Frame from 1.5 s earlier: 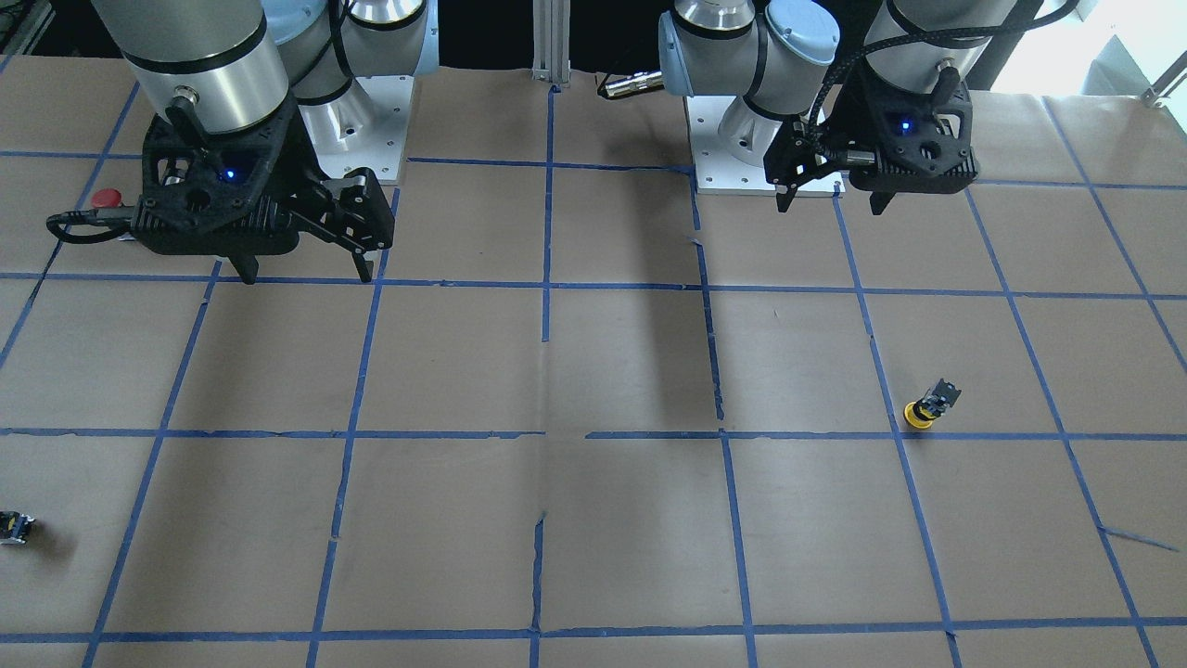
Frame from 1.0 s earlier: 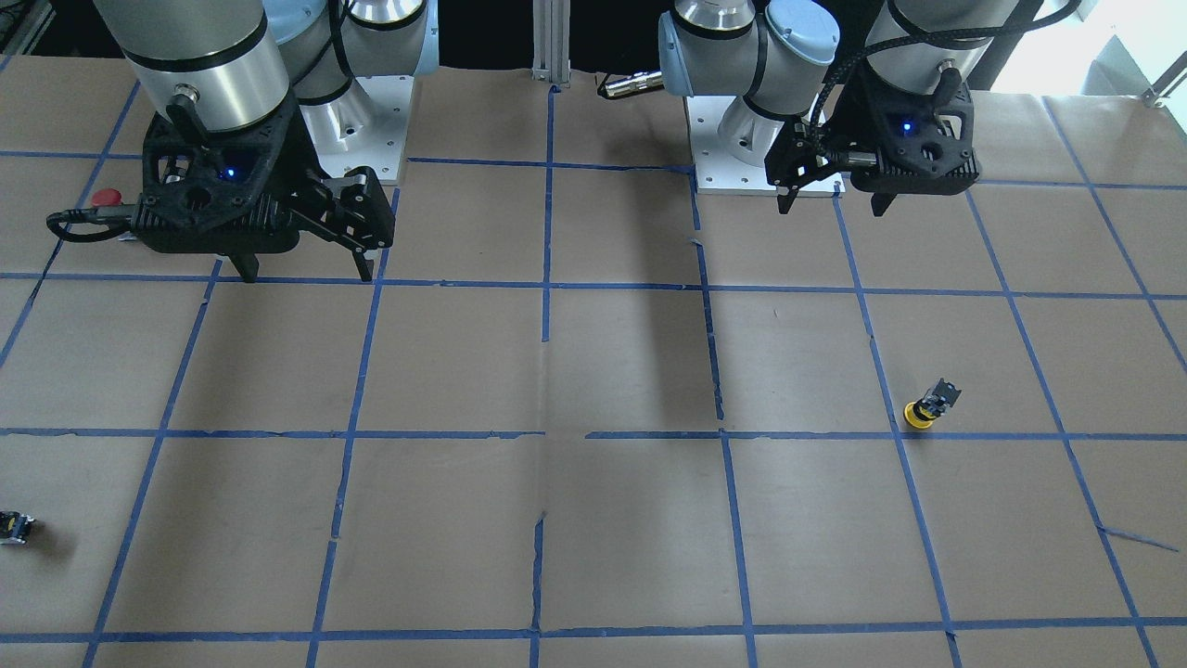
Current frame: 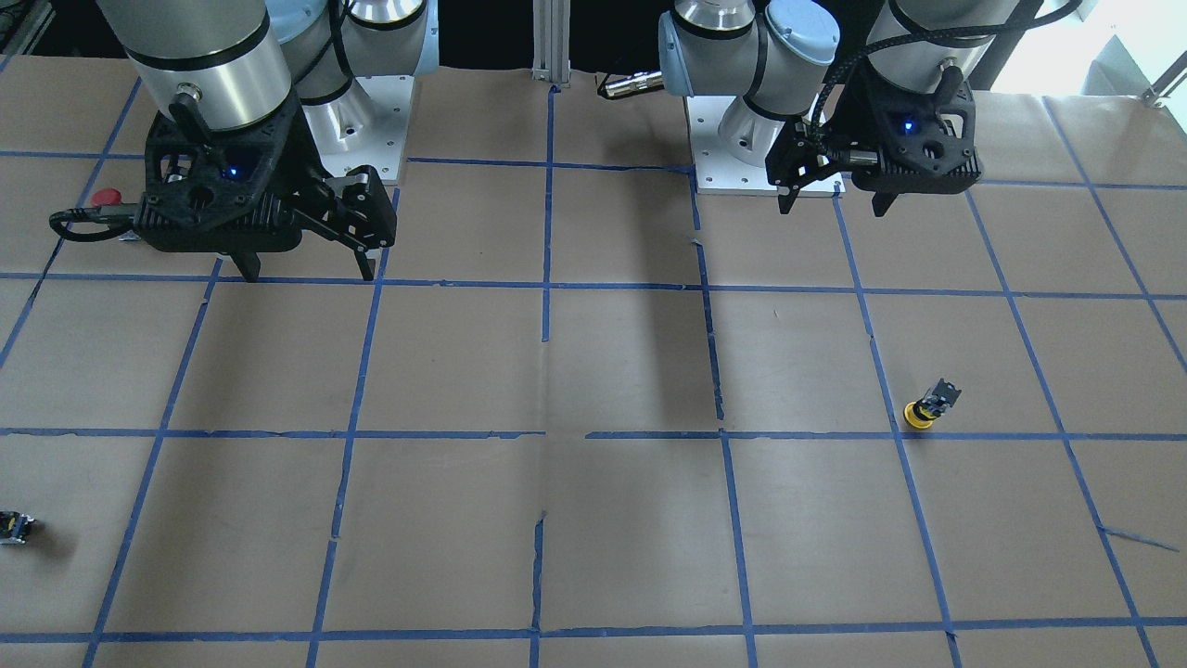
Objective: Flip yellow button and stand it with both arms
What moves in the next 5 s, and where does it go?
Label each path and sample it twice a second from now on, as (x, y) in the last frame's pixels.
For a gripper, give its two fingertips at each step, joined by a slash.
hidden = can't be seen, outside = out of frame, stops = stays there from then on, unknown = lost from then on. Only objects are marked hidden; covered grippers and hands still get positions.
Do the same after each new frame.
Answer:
yellow push button: (931, 405) (931, 405) (931, 405) (931, 405) (931, 405) (931, 405) (931, 405) (930, 405) (929, 407) (919, 406) (848, 385)
robot's left gripper: (871, 210)/(786, 209) (879, 213)/(794, 212) (961, 246)/(881, 255) (1036, 310)/(959, 306) (1032, 386)/(962, 366) (989, 397)/(924, 374) (971, 399)/(910, 375) (968, 406)/(912, 382) (961, 409)/(914, 387) (944, 404)/(922, 394) (920, 376)/(898, 374)

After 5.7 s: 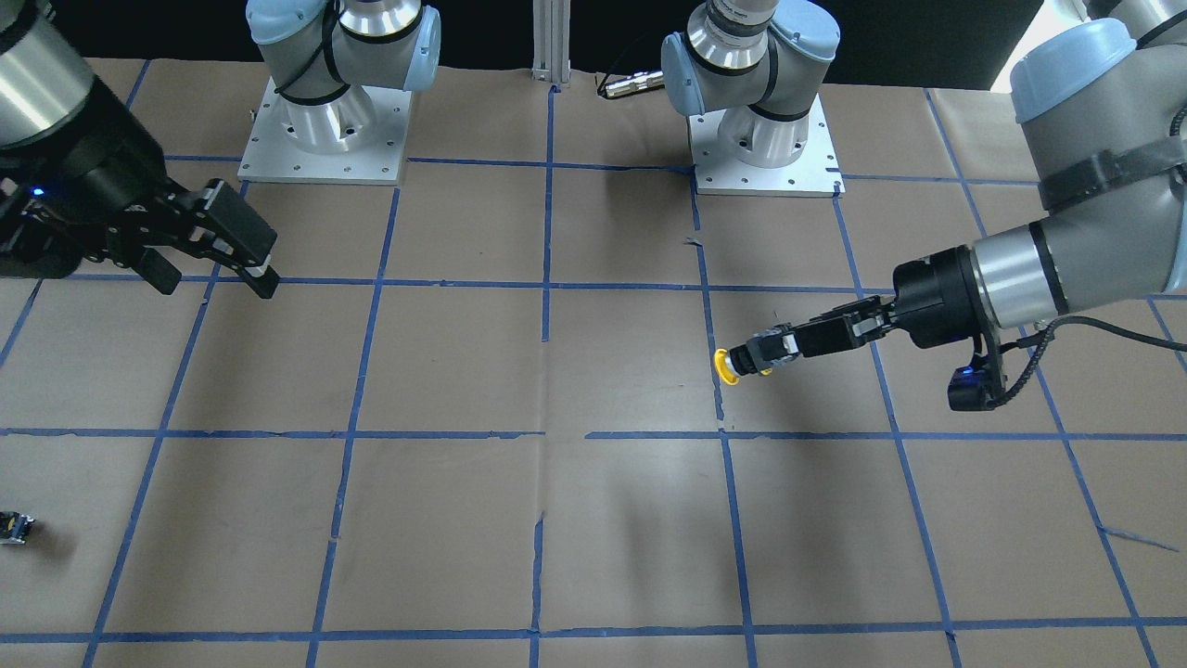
yellow push button: (751, 356) (668, 330) (586, 304) (547, 286) (520, 269) (510, 259) (513, 253) (506, 252) (497, 252) (480, 256) (399, 281)
robot's left gripper: (775, 345)/(765, 351) (649, 309)/(643, 319) (585, 287)/(584, 300) (546, 264)/(548, 278) (527, 249)/(531, 265) (527, 243)/(530, 258) (527, 241)/(531, 257) (527, 241)/(531, 256) (532, 218)/(538, 241) (590, 231)/(593, 269) (706, 333)/(681, 368)
robot's right gripper: (273, 290)/(182, 286) (213, 266)/(168, 258) (273, 234)/(274, 227) (389, 231)/(398, 223) (454, 237)/(455, 228) (466, 245)/(470, 240) (470, 251)/(473, 247) (482, 248)/(484, 247) (481, 247)/(484, 246) (444, 252)/(447, 253) (381, 294)/(366, 299)

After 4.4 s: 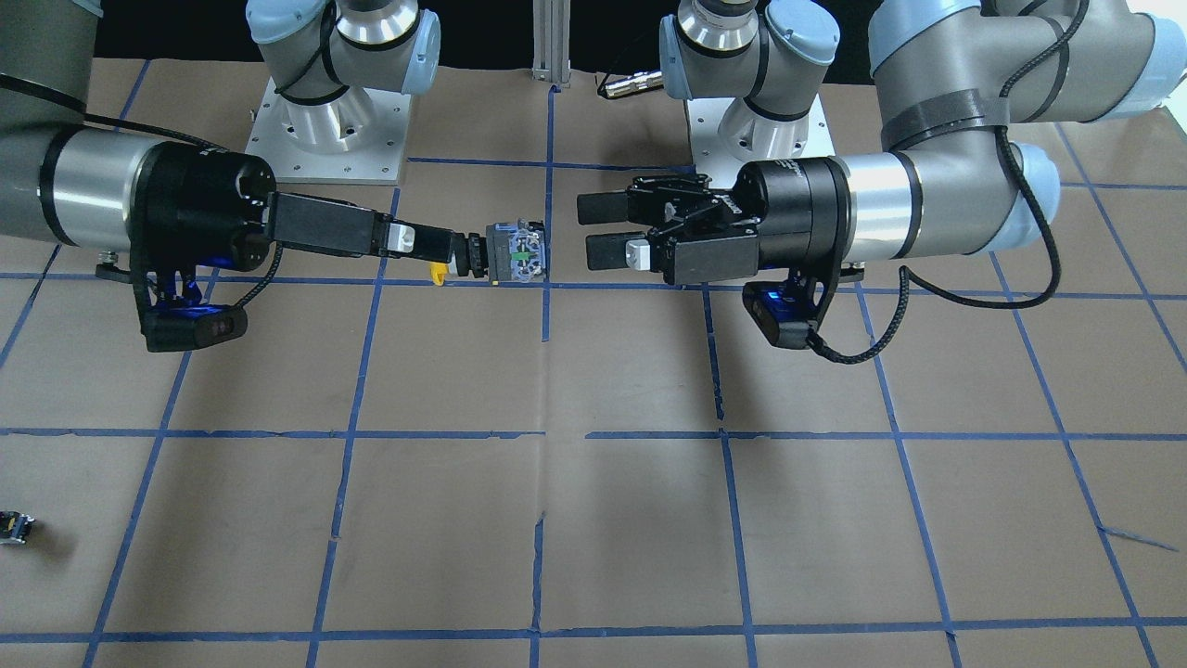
yellow push button: (490, 252) (409, 278) (329, 303) (239, 318) (138, 323) (39, 328) (48, 326) (57, 328) (65, 333) (73, 337) (76, 340)
robot's left gripper: (577, 216)/(584, 256) (690, 323)/(669, 359) (813, 358)/(753, 382) (836, 306)/(753, 314) (893, 220)/(807, 225) (894, 223)/(808, 223) (854, 239)/(768, 229) (840, 250)/(754, 238) (853, 253)/(766, 242) stops
robot's right gripper: (455, 248)/(458, 249) (388, 290)/(375, 294) (331, 303)/(304, 314) (216, 308)/(185, 327) (82, 314)/(54, 339) (39, 309)/(20, 336) (45, 307)/(33, 332) (62, 316)/(50, 340) (68, 318)/(55, 345) (31, 303)/outside outside

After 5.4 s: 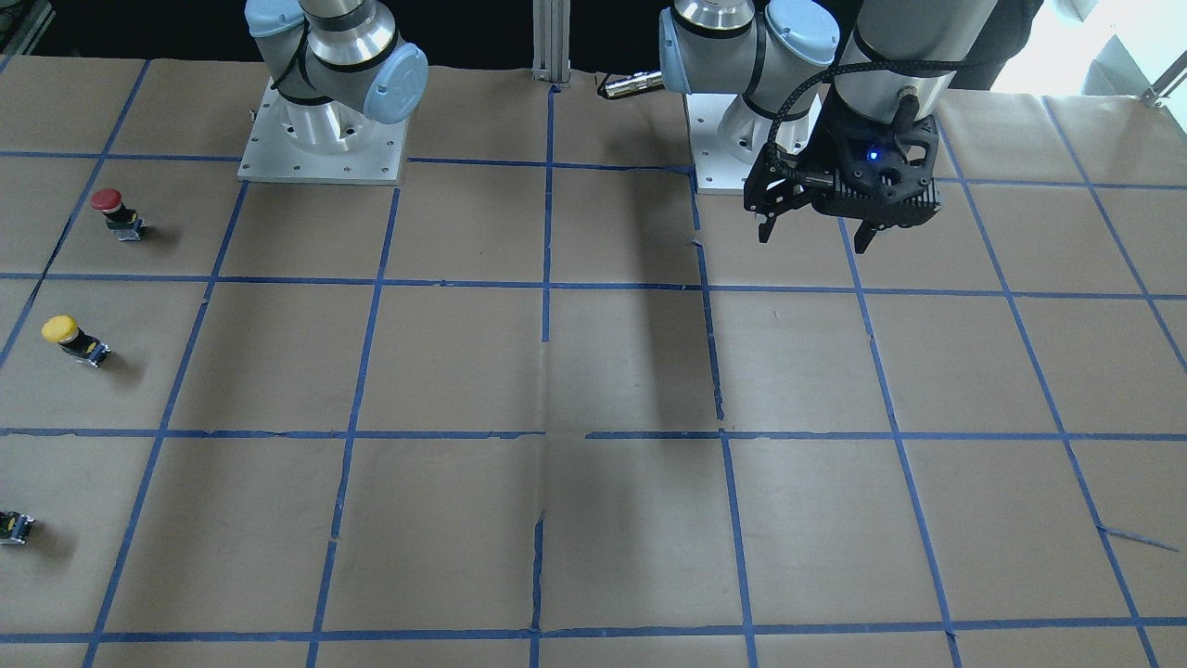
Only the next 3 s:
robot's right gripper: outside (112, 249)/(28, 322) (288, 244)/(189, 295) (341, 252)/(234, 270) (353, 260)/(248, 266) stops

